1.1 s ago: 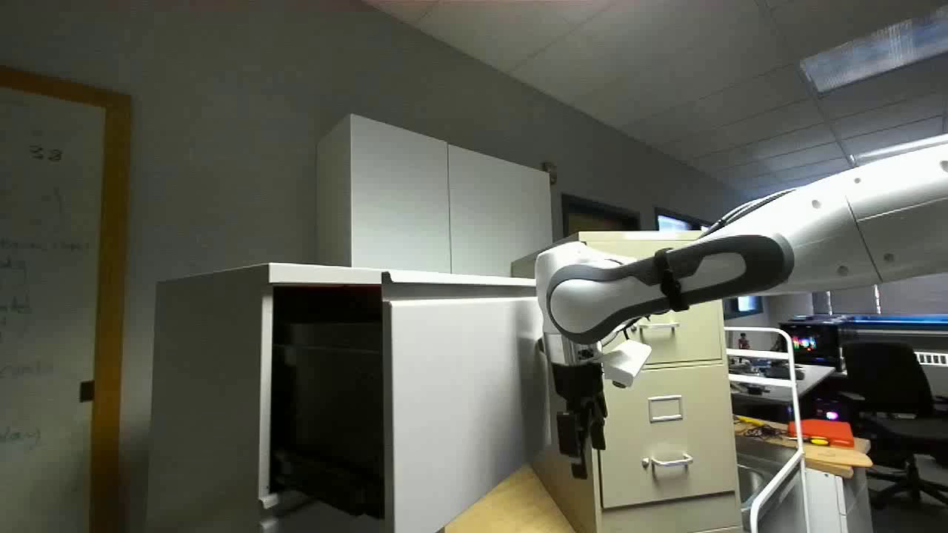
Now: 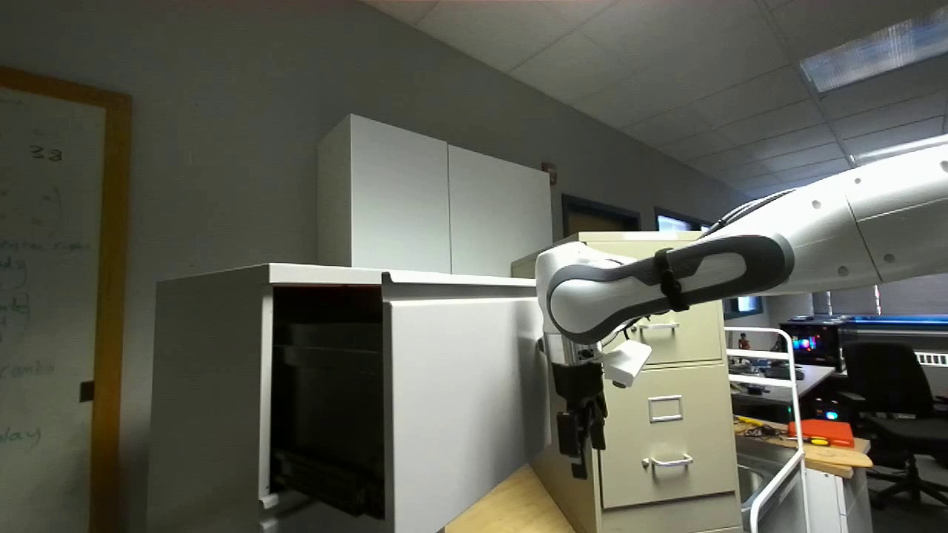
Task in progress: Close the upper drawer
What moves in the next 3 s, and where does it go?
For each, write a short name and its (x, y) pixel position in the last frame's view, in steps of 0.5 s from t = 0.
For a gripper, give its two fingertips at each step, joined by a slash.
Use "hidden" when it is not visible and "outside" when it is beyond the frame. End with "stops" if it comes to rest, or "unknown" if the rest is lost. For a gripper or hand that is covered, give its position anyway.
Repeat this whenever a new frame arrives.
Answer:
gray cabinet drawer: (410, 401) (410, 401) (410, 401) (406, 400) (393, 397) (372, 389) (361, 383)
gripper: (600, 450)/(583, 477) (601, 451)/(583, 477) (583, 433)/(567, 454) (537, 392)/(531, 398) (508, 364)/(508, 365) (458, 362)/(458, 362) (419, 358)/(419, 358)

